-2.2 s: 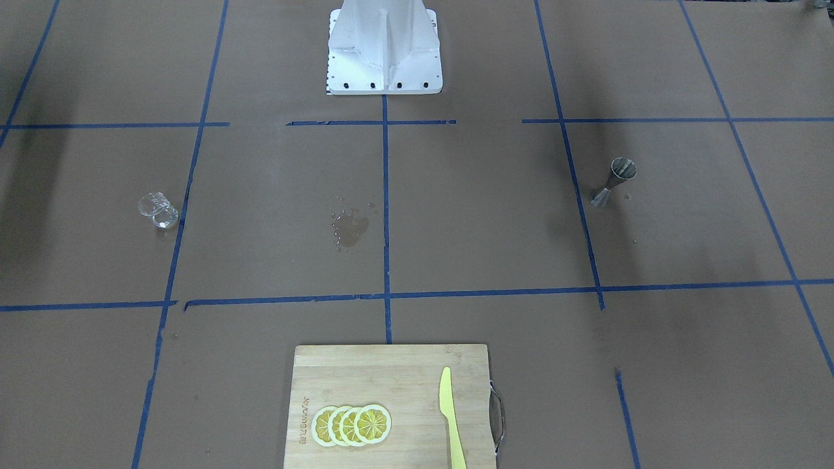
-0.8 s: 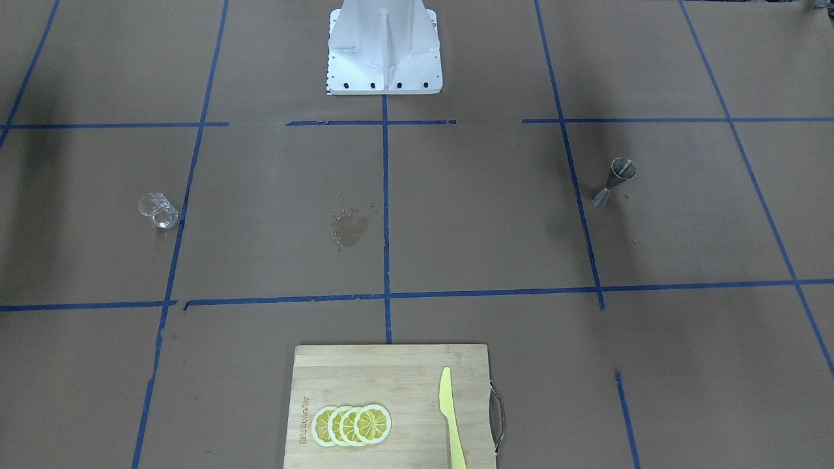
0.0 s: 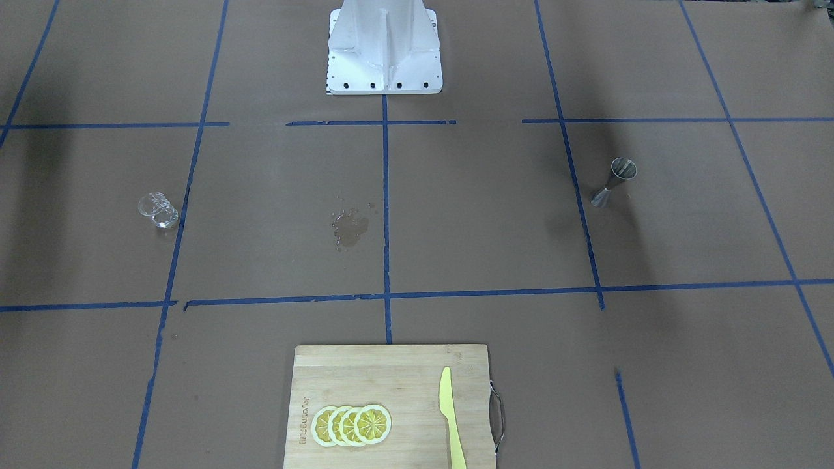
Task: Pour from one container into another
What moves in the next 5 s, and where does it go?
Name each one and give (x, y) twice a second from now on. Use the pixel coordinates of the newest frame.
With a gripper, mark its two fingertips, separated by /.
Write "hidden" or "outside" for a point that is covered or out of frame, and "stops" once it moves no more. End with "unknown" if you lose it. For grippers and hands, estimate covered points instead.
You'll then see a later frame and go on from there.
robot's left gripper: outside outside outside/(813, 163) (786, 196)/(736, 172) (734, 195)/(685, 178) (700, 187)/(650, 177) (674, 172)/(626, 166) (654, 177)/(610, 172) (639, 184)/(596, 180) (635, 186)/(593, 181) (631, 187)/(591, 183)

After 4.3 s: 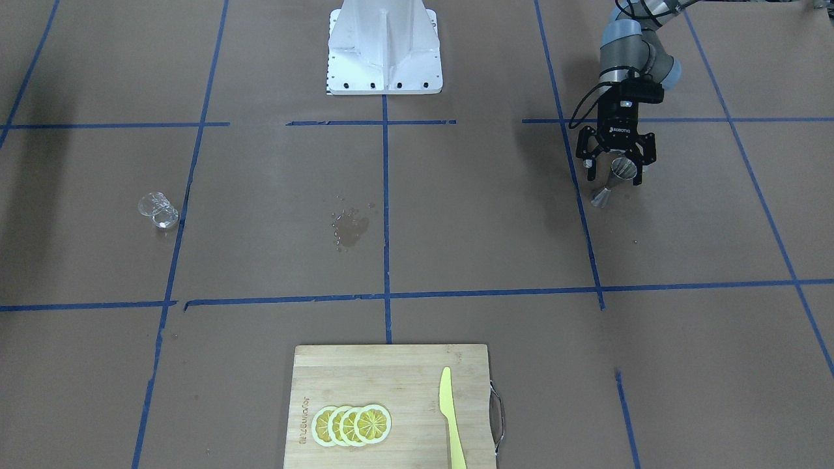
steel double-cone jigger: (614, 181) (615, 181) (616, 180) (613, 176) (605, 168) (597, 159) (545, 151) (491, 144) (449, 143) (422, 151) (394, 160)
robot's left gripper: (636, 186)/(594, 181) (633, 187)/(591, 182) (623, 190)/(596, 188) (620, 191)/(609, 189) (616, 186)/(606, 184) (597, 173)/(586, 170) (545, 170)/(535, 165) (498, 157)/(491, 149) (437, 158)/(434, 149) (400, 166)/(398, 157) (389, 173)/(387, 164)

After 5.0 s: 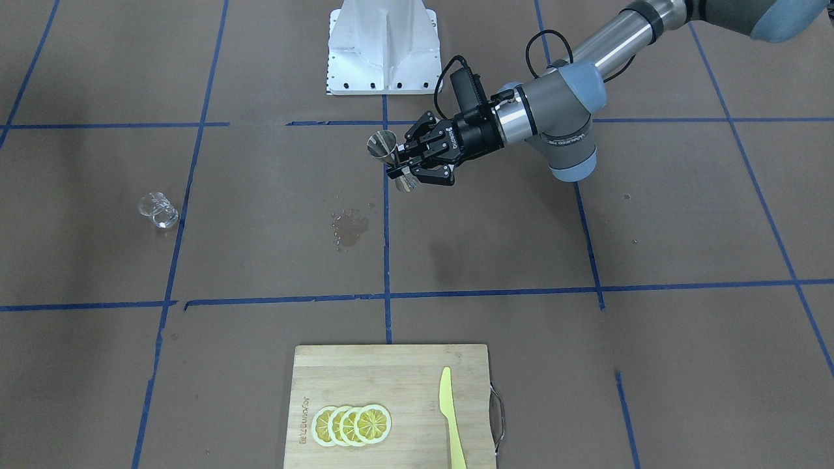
steel double-cone jigger: (392, 160) (396, 163) (399, 166) (400, 167) (401, 168) stops
robot's left gripper: (389, 174)/(387, 164) (392, 177)/(390, 168) (394, 179)/(392, 170) (395, 180)/(393, 170) (396, 181)/(394, 172) (398, 183)/(395, 173) stops
robot's right gripper: outside (48, 159)/outside (117, 179)/(66, 173) (149, 192)/(97, 186) (156, 199)/(104, 194) (169, 208)/(118, 203) (178, 219)/(128, 213) (178, 223)/(128, 217) (175, 227)/(127, 220) (164, 231)/(138, 227) (165, 230)/(138, 226)

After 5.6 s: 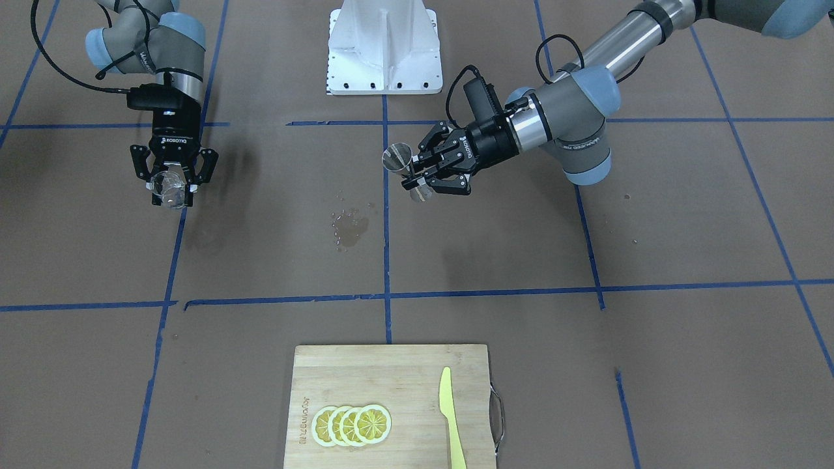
steel double-cone jigger: (408, 172) (400, 173) (380, 173) stops
small clear glass cup: (171, 189) (167, 190) (176, 174) (211, 165) (254, 160) (296, 154) (315, 152) (323, 152) (331, 152) (336, 152) (339, 151)
robot's left gripper: (405, 185)/(402, 176) (398, 186)/(395, 176) (378, 188)/(376, 178) stops
robot's right gripper: (185, 212)/(156, 210) (183, 213)/(153, 213) (187, 197)/(152, 197) (237, 190)/(202, 190) (292, 186)/(257, 184) (321, 179)/(287, 175) (334, 176)/(303, 170) (338, 177)/(311, 169) stops

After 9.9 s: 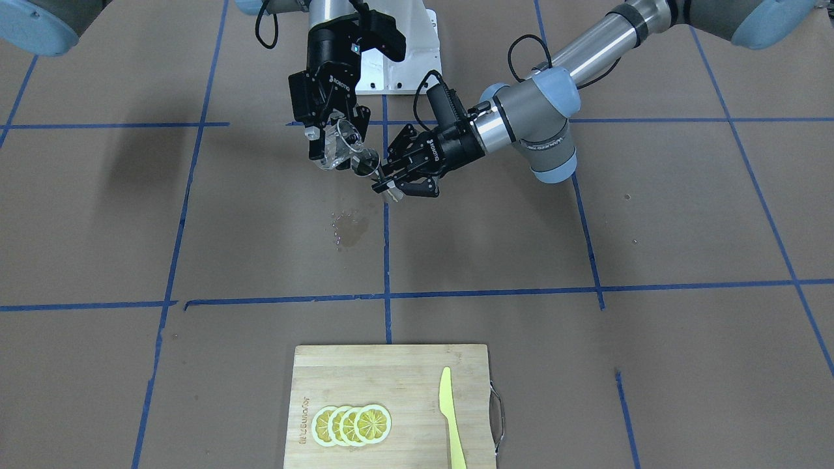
steel double-cone jigger: (375, 175) (409, 176) (443, 177) (477, 178) (526, 148) (564, 123) (565, 124) (565, 126) (591, 132) (612, 138) (625, 143)
small clear glass cup: (339, 145) (333, 147) (327, 150) (321, 152) stops
robot's left gripper: (375, 189)/(372, 179) (382, 189)/(379, 180) (413, 192)/(410, 183) (470, 193)/(465, 184) (521, 163)/(517, 154) (560, 142)/(555, 132) (577, 140)/(571, 130) (554, 138)/(548, 129) (580, 148)/(572, 141) (617, 156)/(606, 152) (626, 159)/(615, 156)
robot's right gripper: (345, 170)/(321, 160) (336, 177)/(307, 168) (327, 183)/(297, 174) stops

